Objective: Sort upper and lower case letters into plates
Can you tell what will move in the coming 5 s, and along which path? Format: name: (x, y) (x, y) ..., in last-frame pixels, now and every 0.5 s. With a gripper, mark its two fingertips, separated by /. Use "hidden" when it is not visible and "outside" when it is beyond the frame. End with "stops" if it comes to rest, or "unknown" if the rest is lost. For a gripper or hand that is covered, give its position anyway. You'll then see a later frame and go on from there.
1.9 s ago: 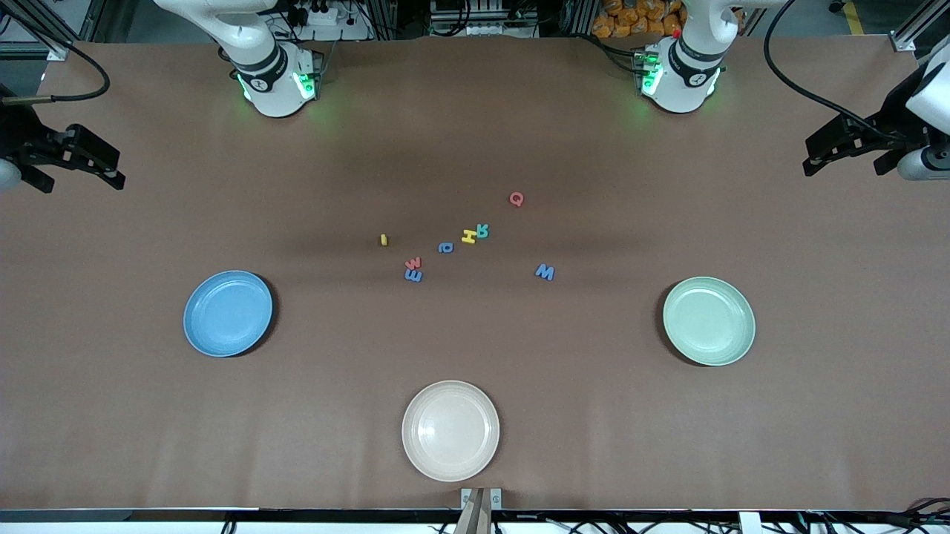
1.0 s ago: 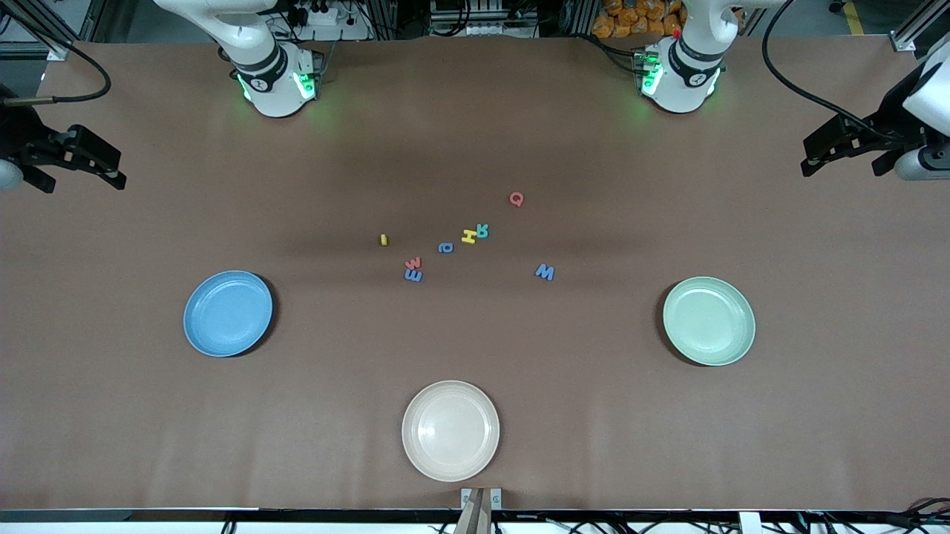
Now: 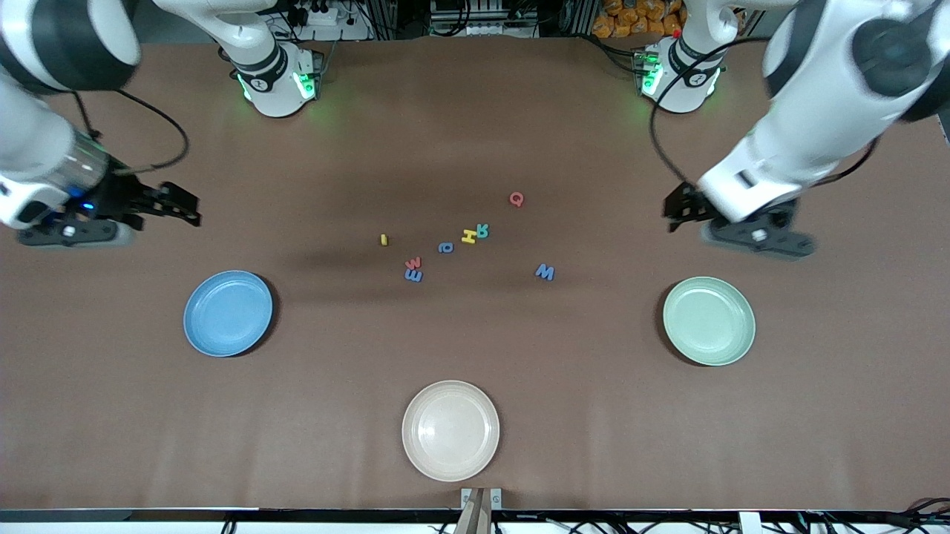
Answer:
blue uppercase letter M: (545, 271) (545, 271) hidden hidden hidden hidden hidden hidden hidden hidden (698, 331)
robot's left gripper: (677, 227)/(734, 237) (600, 246)/(647, 261) (547, 256)/(589, 269) (531, 268)/(570, 277) (526, 275)/(563, 282) (526, 274)/(560, 281) (531, 273)/(559, 278) (543, 280)/(559, 282) (642, 322)/(661, 323) (699, 329)/(718, 330) (683, 329)/(726, 331)
robot's right gripper: (143, 225)/(196, 221) (234, 233)/(278, 238) (302, 245)/(343, 250) (341, 249)/(380, 253) (349, 245)/(386, 249) (357, 240)/(393, 245) (367, 241)/(402, 246) (368, 242)/(402, 247) (372, 243)/(399, 248) (385, 245)/(389, 246) (380, 247)/(384, 248)

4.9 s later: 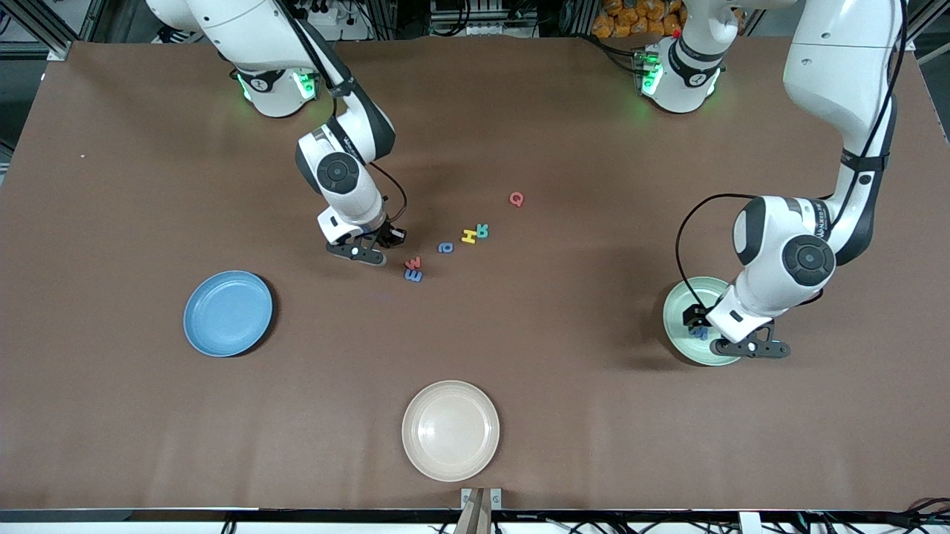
robot's left gripper: (691, 328)/(730, 331) (621, 315)/(664, 315) (526, 257)/(566, 255) (491, 211)/(530, 210) (499, 194)/(535, 191) (500, 197)/(535, 194) (502, 197)/(535, 195) (506, 198)/(531, 196) (511, 202)/(525, 201) (547, 245)/(562, 244) (647, 288)/(663, 289)
robot's right gripper: (383, 244)/(387, 245) (339, 271)/(343, 272) (241, 301)/(245, 302) (197, 314)/(209, 316) (227, 310)/(268, 318) (312, 292)/(349, 301) (350, 285)/(384, 300) (386, 270)/(420, 283) (393, 271)/(427, 284) (395, 271)/(428, 284) (407, 274)/(422, 280)

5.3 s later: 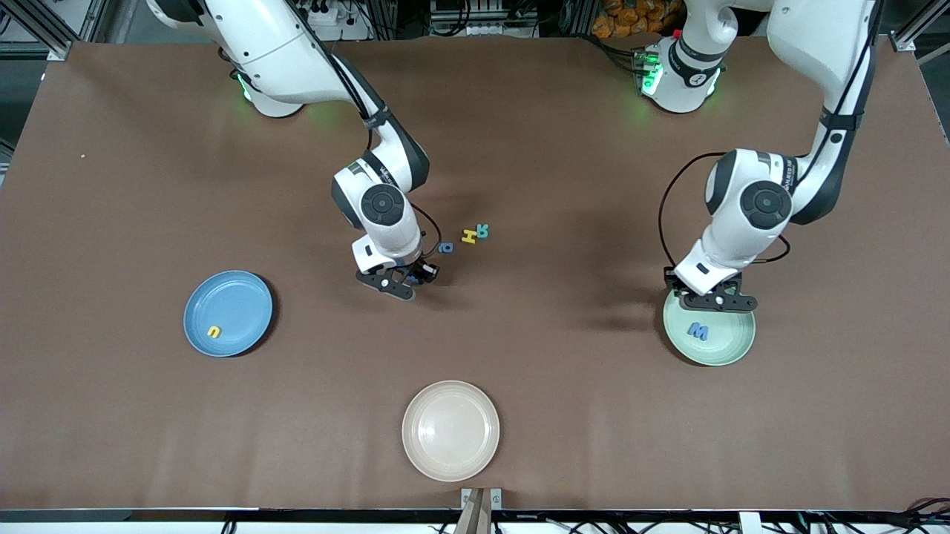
blue lowercase letter m: (413, 276) hidden hidden hidden (240, 316) stops
robot's left gripper: (676, 294)/(692, 295) (696, 301)/(712, 303) (681, 305)/(720, 308) (587, 281)/(628, 285) (513, 232)/(551, 242) (481, 206)/(516, 218) (469, 215)/(503, 227) (469, 217)/(503, 228) (470, 222)/(499, 232) (474, 227)/(497, 234) (484, 238)/(495, 241)
robot's right gripper: (406, 274)/(421, 280) (336, 293)/(351, 299) (236, 311)/(252, 317) (214, 302)/(243, 313) (234, 297)/(270, 312) (308, 275)/(338, 298) (339, 257)/(359, 289) (368, 243)/(384, 277) (375, 244)/(391, 277) stops

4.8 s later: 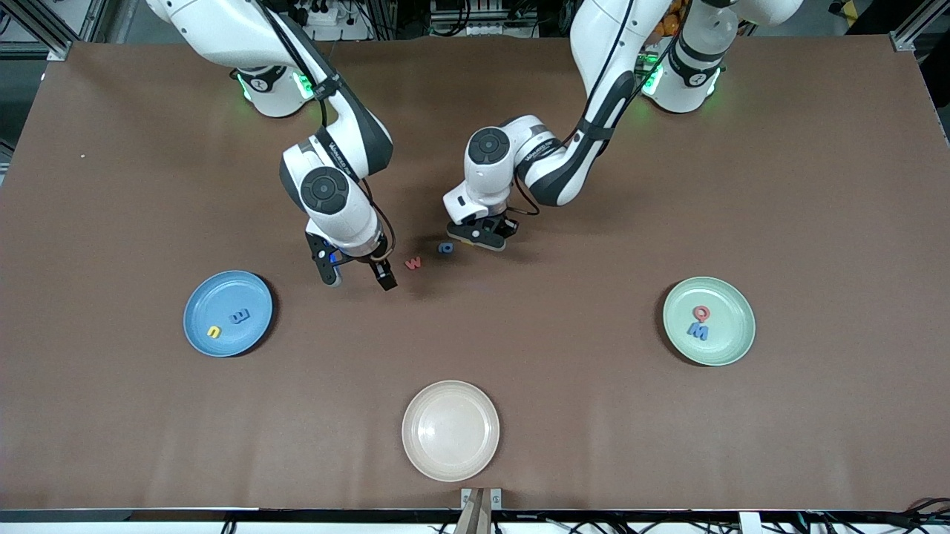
robot's left gripper: (481, 234)/(492, 238) (505, 257)/(517, 259) (604, 304)/(616, 305) (691, 324)/(705, 326) (693, 323)/(720, 326) (673, 317)/(719, 324) (621, 304)/(668, 306) (575, 288)/(620, 288) (547, 277)/(592, 278) (506, 258)/(548, 264) (459, 232)/(495, 247)
robot's right gripper: (375, 247)/(390, 281) (387, 246)/(400, 280) (435, 225)/(447, 258) (441, 220)/(451, 253) (436, 231)/(445, 264) (439, 231)/(447, 264) (444, 239)/(449, 261) (446, 247)/(448, 257) (408, 280)/(411, 290) (318, 325)/(322, 336) (244, 319)/(250, 328)

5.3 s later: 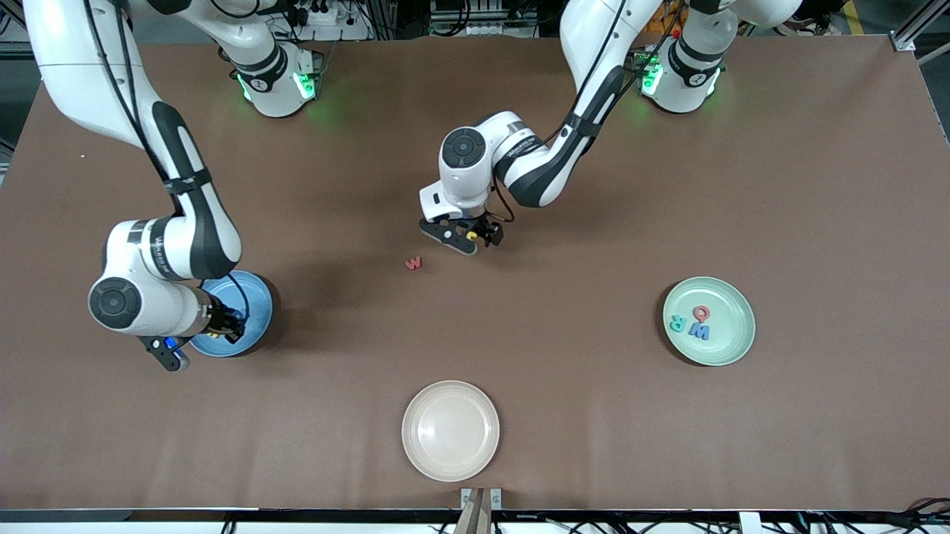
yellow uppercase letter H: (469, 236) (469, 236) (469, 236) (469, 239) (540, 279) (616, 321) hidden hidden (704, 332) stops
robot's left gripper: (453, 225)/(486, 242) (456, 227)/(487, 244) (456, 228)/(486, 244) (461, 234)/(476, 242) (476, 263)/(489, 267) (574, 326)/(591, 327) (681, 341)/(697, 341) (703, 330)/(726, 327) (721, 333)/(769, 328) (764, 283)/(820, 277) (793, 239)/(854, 234)
robot's right gripper: (232, 314)/(239, 322) (195, 311)/(207, 321) (208, 301)/(240, 327) (275, 309)/(299, 341) (324, 296)/(345, 330) (372, 271)/(390, 304) (392, 247)/(410, 278) (394, 239)/(411, 269) (399, 247)/(416, 276) stops

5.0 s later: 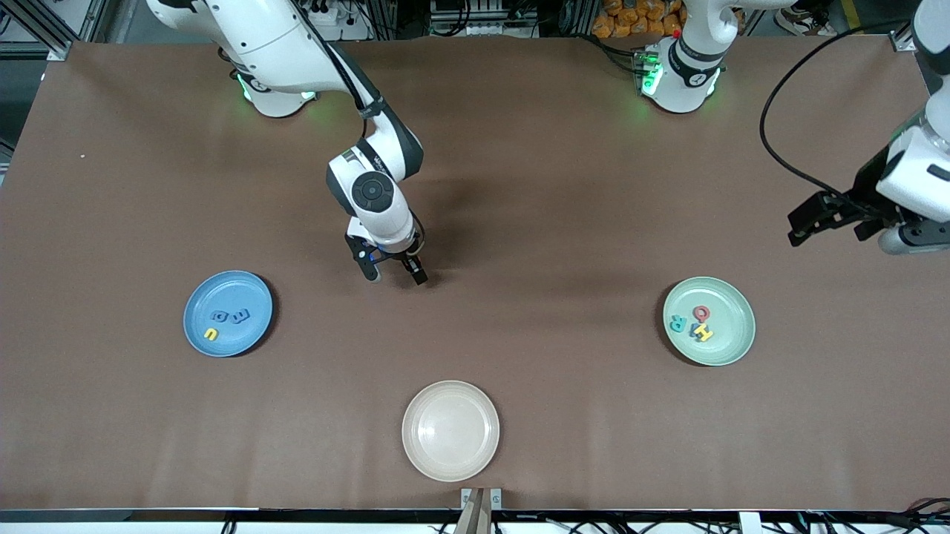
robot's left gripper: (794, 242)/(855, 236) (784, 226)/(847, 222) (780, 225)/(842, 221) (794, 227)/(856, 221) (806, 225)/(867, 218) (812, 224)/(873, 217) stops
robot's right gripper: (402, 248)/(419, 277) (411, 257)/(418, 269) (410, 260)/(416, 269) (366, 299)/(372, 309) (307, 321)/(316, 329) (253, 321)/(264, 326) (204, 324)/(216, 327) (221, 311)/(238, 314) (202, 304)/(243, 309) (200, 268)/(245, 267) (172, 258)/(226, 251)

